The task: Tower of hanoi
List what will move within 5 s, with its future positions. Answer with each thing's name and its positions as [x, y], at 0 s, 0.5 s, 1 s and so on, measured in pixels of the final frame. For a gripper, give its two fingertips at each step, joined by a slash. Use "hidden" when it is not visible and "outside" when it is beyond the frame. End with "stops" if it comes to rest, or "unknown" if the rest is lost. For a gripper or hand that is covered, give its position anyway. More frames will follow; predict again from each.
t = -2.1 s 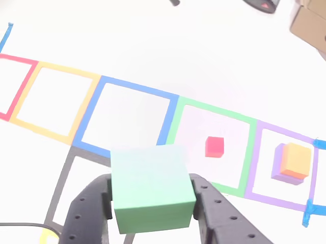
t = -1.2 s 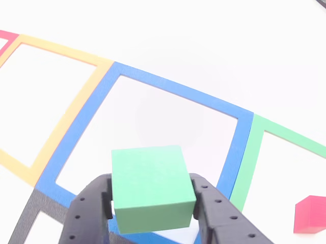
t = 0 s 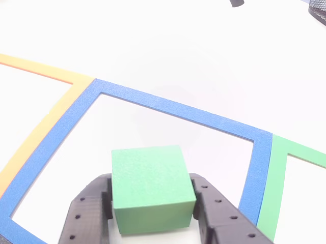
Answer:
green cube: [152, 190] [131, 177] [110, 164] [90, 146] [69, 109] [35, 114] [3, 157] hidden hidden hidden hidden
small red cube: hidden hidden hidden [230, 174] [186, 117] [147, 109] [125, 171] [117, 201] [112, 194] [121, 192] [139, 186]
orange cube: hidden hidden hidden hidden hidden [270, 95] [283, 140] [300, 160] [312, 148] [319, 146] [323, 141]
black robot gripper: [108, 177]/[193, 176] [125, 177]/[191, 176] [142, 178]/[190, 176] [155, 178]/[188, 176] [155, 178]/[188, 176] [116, 179]/[188, 176] [53, 181]/[188, 176] [48, 182]/[188, 176] [52, 181]/[188, 176] [61, 180]/[188, 176] [73, 179]/[188, 176]

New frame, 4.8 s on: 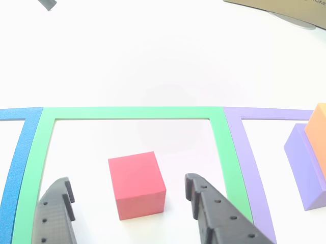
green cube: hidden hidden hidden hidden hidden [67, 172] [124, 152] [167, 147] [169, 171] [173, 202] [167, 216]
small red cube: [137, 186] [141, 187] [146, 188] [150, 188] [155, 188] [160, 188] stops
orange cube: [322, 142] [323, 140] [324, 138] [324, 148] [323, 167] [323, 186] [320, 190] [318, 190] hidden hidden hidden
black robot gripper: [66, 179]/[188, 176] [85, 178]/[188, 176] [104, 177]/[188, 176] [116, 176]/[189, 176] [122, 176]/[189, 176] [129, 176]/[190, 176] stops

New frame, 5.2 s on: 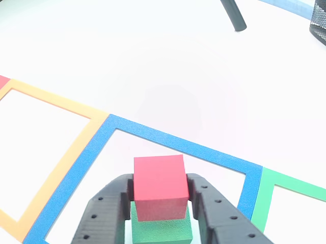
green cube: [161, 222] [161, 219] [161, 216] [161, 208] [159, 224] [157, 241] [125, 195] [78, 177] [21, 191] [1, 189] hidden
small red cube: [160, 188] [160, 188] [160, 188] [159, 191] [157, 215] [156, 238] [122, 191] [73, 174] [29, 191] hidden hidden
orange cube: hidden hidden hidden hidden hidden hidden hidden [231, 169] [162, 130] [141, 138] [133, 196]
black robot gripper: [130, 176]/[190, 176] [130, 176]/[190, 176] [130, 176]/[190, 176] [129, 176]/[188, 176] [131, 176]/[188, 176] [133, 176]/[188, 176] [147, 177]/[188, 176] [155, 178]/[188, 176] [128, 178]/[188, 176] [66, 181]/[188, 176] [22, 189]/[188, 176]

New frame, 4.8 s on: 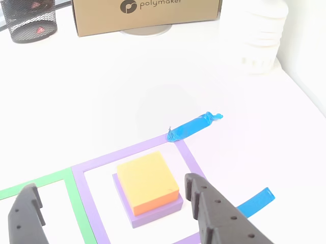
orange cube: [147, 183] [112, 215] [84, 214] [104, 209] [120, 201] [121, 192] [125, 191] [132, 191] [137, 188] [141, 183] [141, 183]
black robot gripper: [33, 186]/[188, 176] [5, 195]/[188, 176] [0, 197]/[188, 176] [0, 195]/[188, 176] [4, 193]/[188, 176] [16, 190]/[188, 176] [31, 186]/[188, 176] [46, 183]/[188, 176] [67, 180]/[189, 176] [89, 177]/[191, 176] [89, 177]/[191, 176]

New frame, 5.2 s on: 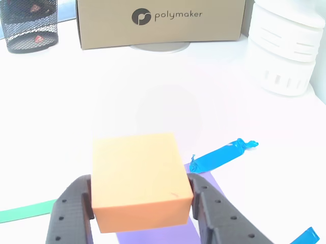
green cube: hidden hidden [67, 165] [86, 151] [53, 168] [21, 185] [1, 196] hidden hidden hidden hidden
small red cube: hidden hidden [62, 163] [88, 144] hidden hidden hidden hidden hidden hidden hidden
orange cube: [141, 183] [141, 182] [141, 182] [141, 182] [141, 182] [141, 182] [141, 182] [141, 182] [141, 182] [141, 190] [140, 207]
black robot gripper: [89, 177]/[191, 176] [89, 177]/[191, 176] [89, 177]/[191, 176] [89, 177]/[191, 176] [89, 177]/[191, 176] [89, 177]/[191, 176] [89, 177]/[191, 176] [89, 177]/[191, 176] [89, 177]/[191, 176] [83, 178]/[190, 176] [78, 178]/[188, 176]

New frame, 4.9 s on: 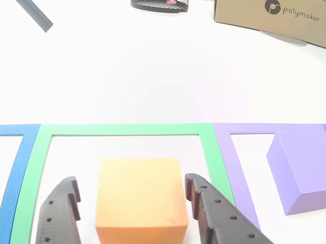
green cube: hidden hidden [12, 218] [69, 174] [126, 129] [134, 137] [110, 180] [115, 198] [124, 207] [133, 216] [144, 221]
small red cube: hidden hidden hidden hidden [147, 107] [131, 132] [104, 174] [108, 185] [118, 190] [127, 196] [139, 200]
orange cube: [142, 205] [136, 215] [139, 218] [178, 188] [217, 157] [238, 171] [247, 213] [276, 231] [294, 234] [313, 237] hidden
black robot gripper: [73, 178]/[188, 176] [97, 177]/[188, 176] [120, 177]/[188, 176] [135, 177]/[188, 176] [149, 178]/[188, 176] [105, 182]/[188, 176] [22, 188]/[188, 176] [16, 190]/[188, 176] [18, 189]/[188, 176] [20, 189]/[188, 176] [23, 188]/[188, 176]

